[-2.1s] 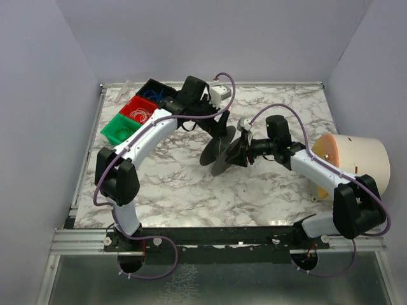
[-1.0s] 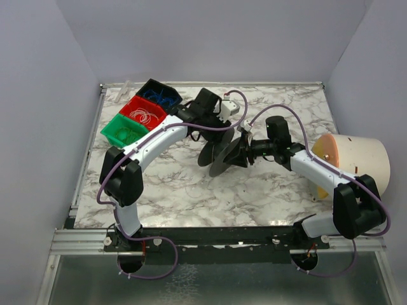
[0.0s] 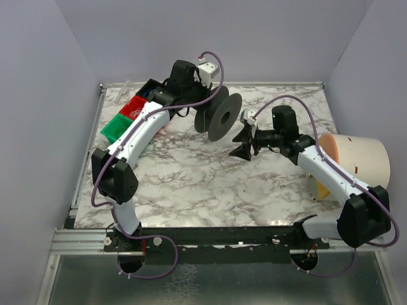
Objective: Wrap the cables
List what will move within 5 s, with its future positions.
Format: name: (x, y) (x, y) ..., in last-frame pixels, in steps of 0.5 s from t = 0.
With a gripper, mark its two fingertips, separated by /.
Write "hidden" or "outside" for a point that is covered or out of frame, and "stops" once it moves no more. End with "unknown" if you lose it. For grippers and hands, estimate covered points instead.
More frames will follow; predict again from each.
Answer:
black spool: (218, 114) (222, 95) (226, 84) (226, 80) (225, 80) (223, 80) (211, 94) (210, 122) (200, 126) (198, 123) (196, 119)
thin white cable: (207, 126) (211, 113) (214, 110) (215, 109) (215, 109) (215, 108) (216, 109) (219, 122) (216, 124) (209, 125) (202, 127)
robot's left gripper: (211, 103)/(211, 103) (208, 75)/(208, 75) (210, 72)/(210, 72) (209, 72)/(209, 72) (210, 73)/(210, 73) (208, 74)/(208, 74) (195, 81)/(195, 81) (200, 113)/(200, 113) (193, 118)/(193, 118) (193, 116)/(193, 116) (187, 114)/(187, 114)
robot's right gripper: (230, 153)/(232, 141) (227, 150)/(230, 137) (213, 167)/(212, 153) (213, 164)/(212, 150) (212, 162)/(211, 148) (216, 149)/(216, 149) (251, 126)/(251, 126) (252, 112)/(252, 112) (247, 120)/(247, 120) (222, 134)/(222, 134) (202, 153)/(202, 153)

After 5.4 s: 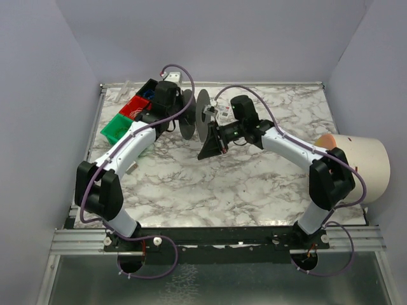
black spool: (195, 116) (190, 107) (194, 102) (207, 113) (222, 137) (224, 146) (231, 119) (234, 110) (235, 103) (230, 98) (223, 92)
thin white cable: (195, 128) (196, 127) (203, 123) (213, 122) (228, 132) (230, 139) (232, 125) (229, 124) (224, 124) (218, 120) (213, 116)
robot's left gripper: (183, 108)/(183, 108) (177, 106)/(177, 106) (178, 94)/(178, 94) (193, 106)/(193, 106) (211, 125)/(211, 125) (215, 133)/(215, 133) (218, 103)/(218, 103) (220, 95)/(220, 95) (221, 89)/(221, 89) (213, 85)/(213, 85) (210, 82)/(210, 82)
robot's right gripper: (198, 159)/(198, 159) (202, 170)/(202, 170) (219, 158)/(219, 158) (240, 133)/(240, 133) (260, 120)/(260, 120) (264, 111)/(264, 111) (245, 141)/(248, 133) (242, 162)/(238, 143) (230, 174)/(221, 158) (229, 169)/(224, 153) (223, 165)/(223, 143)

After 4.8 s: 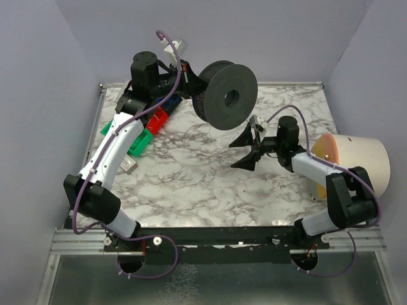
black spool: (225, 95) (221, 88) (221, 86) (222, 85) (222, 88) (234, 95) (250, 95) (260, 102) (262, 108) (249, 107) (236, 109)
thin white cable: (214, 118) (212, 115) (211, 111) (211, 107) (223, 101) (236, 105) (249, 107) (258, 112) (263, 115) (256, 110) (247, 109)
robot's left gripper: (211, 84)/(211, 84) (207, 78)/(207, 78) (206, 77)/(206, 77) (205, 76)/(205, 76) (203, 77)/(203, 77) (221, 84)/(221, 84) (234, 79)/(234, 79) (243, 86)/(243, 86) (249, 94)/(249, 94) (227, 88)/(227, 88) (224, 98)/(224, 98)
robot's right gripper: (231, 165)/(229, 147) (213, 161)/(218, 139) (208, 147)/(214, 133) (212, 133)/(212, 133) (239, 117)/(239, 117) (257, 104)/(257, 104) (248, 115)/(249, 114) (246, 117)/(249, 115) (271, 101)/(271, 101) (298, 93)/(298, 93) (295, 86)/(295, 86)

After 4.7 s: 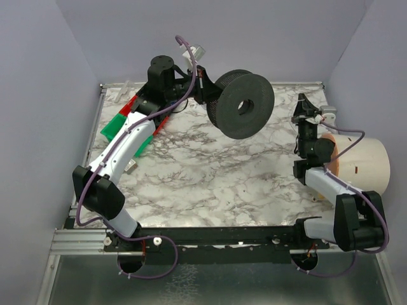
black spool: (240, 104) (233, 112) (227, 111) (228, 117) (228, 118) (225, 113) (221, 103) (222, 94) (227, 90) stops
thin white cable: (251, 107) (245, 110) (233, 110) (231, 117) (229, 120) (223, 121) (218, 114) (221, 108) (228, 104) stops
robot's left gripper: (226, 91)/(226, 91) (223, 100)/(223, 100) (215, 97)/(215, 97) (224, 108)/(224, 108) (224, 104)/(224, 104) (215, 103)/(215, 103) (212, 94)/(212, 94) (209, 86)/(209, 86) (214, 80)/(214, 80) (213, 85)/(213, 85) (210, 96)/(210, 96)
robot's right gripper: (301, 93)/(301, 93) (280, 85)/(280, 85) (256, 107)/(256, 107) (250, 115)/(250, 115) (231, 129)/(231, 129) (210, 142)/(210, 142) (215, 139)/(215, 139) (233, 123)/(233, 123) (254, 105)/(254, 105) (272, 97)/(272, 97) (282, 90)/(282, 90)

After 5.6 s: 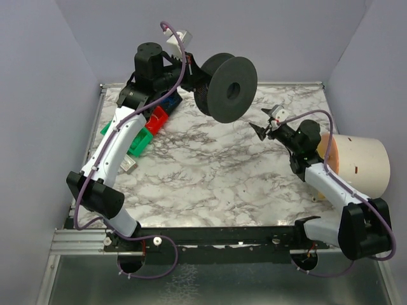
black spool: (225, 88) (228, 89) (230, 89) (231, 96) (223, 112) (217, 117) (211, 113) (223, 97) (237, 99) (241, 101) (244, 101)
thin white cable: (226, 102) (228, 104) (229, 104) (232, 104) (230, 110) (223, 113) (218, 112) (223, 96) (233, 95) (236, 98) (238, 98)
robot's left gripper: (212, 76)/(212, 76) (215, 75)/(215, 75) (216, 78)/(216, 78) (216, 80)/(216, 80) (213, 100)/(213, 100) (207, 103)/(207, 103) (206, 101)/(206, 101) (217, 86)/(217, 86) (230, 88)/(230, 88) stops
robot's right gripper: (249, 122)/(260, 110) (233, 152)/(237, 131) (229, 139)/(234, 129) (246, 120)/(246, 120) (276, 81)/(276, 81) (266, 90)/(266, 90) (253, 109)/(253, 109) (248, 126)/(252, 111) (248, 142)/(250, 124) (245, 146)/(248, 129) (248, 142)/(251, 124)

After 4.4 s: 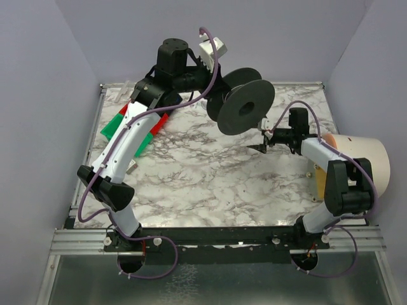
black spool: (240, 101) (244, 101) (244, 99) (246, 102) (243, 105) (234, 103) (225, 104) (219, 104) (218, 102) (212, 97) (224, 98)
thin white cable: (235, 98) (238, 99) (238, 97) (241, 101) (242, 105) (237, 103) (232, 104) (227, 105) (221, 105) (212, 108) (219, 109)
robot's left gripper: (231, 87)/(231, 87) (232, 85)/(232, 85) (233, 87)/(233, 87) (236, 87)/(236, 87) (234, 89)/(234, 89) (222, 88)/(222, 88) (217, 91)/(217, 91) (215, 92)/(215, 92) (211, 90)/(211, 90) (205, 87)/(205, 87) (213, 88)/(213, 88)
robot's right gripper: (246, 146)/(249, 128) (247, 142)/(250, 125) (245, 144)/(248, 126) (239, 140)/(242, 129) (252, 118)/(252, 118) (268, 102)/(268, 102) (267, 102)/(267, 102) (245, 103)/(245, 103) (225, 124)/(225, 124) (214, 142)/(214, 142) (212, 139)/(212, 139)

